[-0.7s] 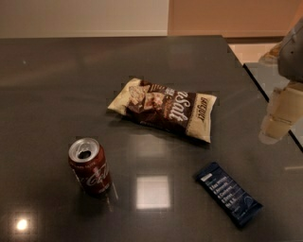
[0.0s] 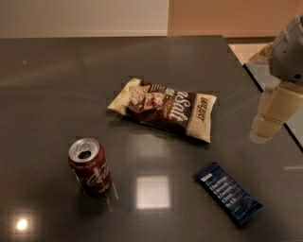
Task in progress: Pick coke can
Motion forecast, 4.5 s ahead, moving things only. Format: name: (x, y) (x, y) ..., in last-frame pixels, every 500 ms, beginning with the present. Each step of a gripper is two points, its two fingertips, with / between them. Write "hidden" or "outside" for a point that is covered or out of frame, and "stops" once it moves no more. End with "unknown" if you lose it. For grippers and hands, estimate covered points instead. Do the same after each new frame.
red coke can: (90, 167) (90, 167) (90, 167) (90, 167) (90, 167) (90, 167) (90, 167) (90, 166) (94, 160) (102, 146)
robot gripper: (249, 61)/(256, 140) (211, 71)/(221, 147) (174, 81)/(187, 154) (148, 95)/(163, 170) (123, 108)/(138, 185) (102, 119)/(117, 196) (90, 126)/(102, 197) (81, 137)/(87, 190) (84, 137)/(85, 174) (93, 123)/(92, 157)

